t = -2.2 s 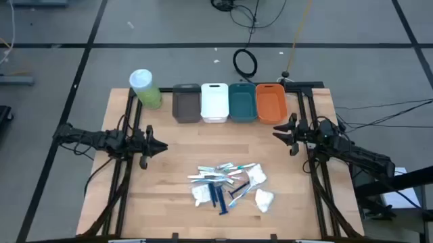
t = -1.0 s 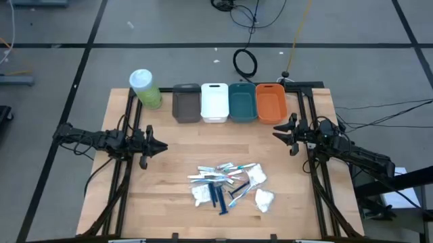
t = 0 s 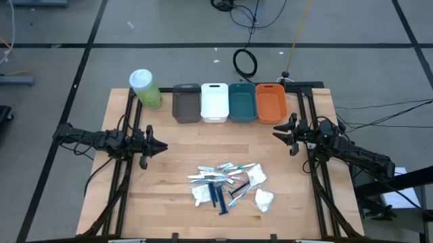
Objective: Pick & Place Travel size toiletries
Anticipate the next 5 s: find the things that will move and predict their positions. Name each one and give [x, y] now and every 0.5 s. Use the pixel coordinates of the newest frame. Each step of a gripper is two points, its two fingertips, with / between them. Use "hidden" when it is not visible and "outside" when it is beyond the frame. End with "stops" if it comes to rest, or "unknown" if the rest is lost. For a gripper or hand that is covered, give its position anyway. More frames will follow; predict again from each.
robot's right gripper: [272, 135]/[272, 130] [272, 135]/[272, 130] [272, 135]/[272, 130] [272, 135]/[272, 130] [272, 135]/[272, 130] [272, 135]/[272, 130] [272, 135]/[272, 130] [273, 133]/[273, 129] [281, 138]/[278, 130] [257, 171]/[257, 158] [255, 182]/[257, 170]

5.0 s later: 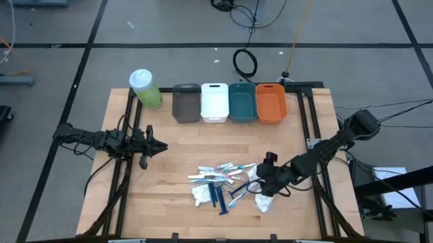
clear bag of cotton balls: [256, 175] [256, 175] [256, 174] [254, 160] [255, 141] [257, 124] [262, 108] [269, 97] [272, 94] [271, 98] [271, 104]
robot's right gripper: [255, 181]/[256, 170] [258, 183]/[259, 172] [258, 178]/[258, 175] [255, 163]/[255, 163] [255, 141]/[255, 140] [257, 125]/[257, 125] [263, 111]/[263, 110] [272, 98]/[272, 98] [270, 96]/[270, 96] stops

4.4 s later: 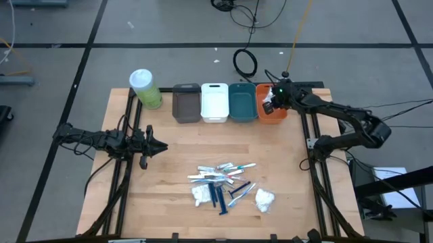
clear bag of cotton balls: [271, 97] [271, 104] [271, 107] stops
robot's right gripper: [271, 98]/[271, 98] [269, 99]/[272, 98] [259, 106]/[263, 102] [254, 149]/[252, 142] [262, 176]/[258, 169] [261, 181]/[258, 174] [258, 189]/[255, 181] [267, 204]/[266, 196] [263, 204]/[263, 196] [264, 201]/[263, 196] [264, 198]/[264, 198]

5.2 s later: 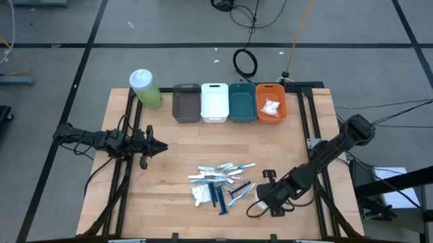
clear bag of cotton balls: [263, 199] [252, 186] [247, 160] [247, 134] [261, 107] [269, 94] [269, 91] [269, 96] stops
robot's right gripper: [263, 198]/[263, 198] [252, 186]/[252, 186] [240, 171]/[240, 171] [248, 130]/[248, 130] [263, 102]/[263, 102] [269, 93]/[269, 93] [269, 89]/[269, 89] [268, 91]/[271, 89] [265, 92]/[270, 89] [255, 99]/[259, 94] [259, 122]/[260, 116]

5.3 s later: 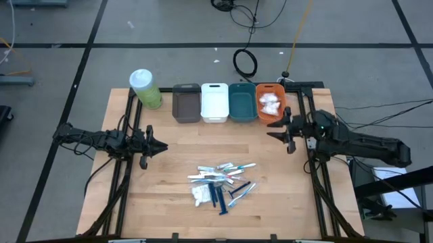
clear bag of cotton balls: [202, 194] [202, 194] [202, 194] [202, 194] [202, 194] [202, 194] [202, 193] [208, 182] [225, 163] [239, 144] [238, 147]
robot's left gripper: [169, 146]/[168, 149] [167, 142]/[167, 144] [176, 146]/[176, 149] [207, 173]/[207, 178] [201, 194]/[202, 204] [200, 193]/[202, 203] [201, 198]/[201, 198] [205, 188]/[205, 188] [221, 164]/[221, 164] [235, 147]/[235, 147] [236, 149]/[236, 149]
robot's right gripper: [269, 132]/[268, 126] [274, 145]/[272, 138] [274, 144]/[272, 137] [273, 139]/[272, 133] [272, 140]/[271, 134] [272, 140]/[271, 133] [272, 140]/[271, 134] [272, 140]/[271, 134] [268, 141]/[267, 135] [262, 141]/[260, 131] [245, 145]/[244, 131]

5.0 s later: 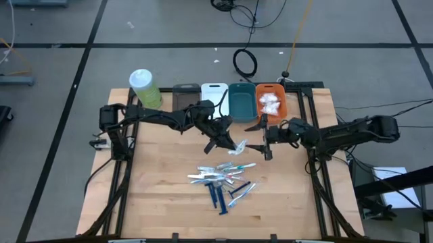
clear bag of cotton balls: [238, 147] [238, 147] [238, 147] [239, 148] [240, 149] [243, 131] [262, 106] [268, 101] stops
robot's left gripper: [236, 149]/[236, 149] [236, 144]/[236, 144] [238, 145]/[238, 145] [239, 145]/[239, 145] [242, 136]/[239, 143] [220, 101]/[221, 112] [193, 102]/[199, 112] [181, 107]/[188, 115] stops
robot's right gripper: [245, 145]/[244, 131] [244, 156]/[240, 142] [242, 150]/[240, 140] [241, 146]/[241, 144] [241, 148]/[241, 146] [244, 138]/[244, 137] [267, 107]/[267, 106] [275, 102]/[277, 102] [274, 103]/[283, 99] [258, 106]/[265, 99] [250, 137]/[250, 127]

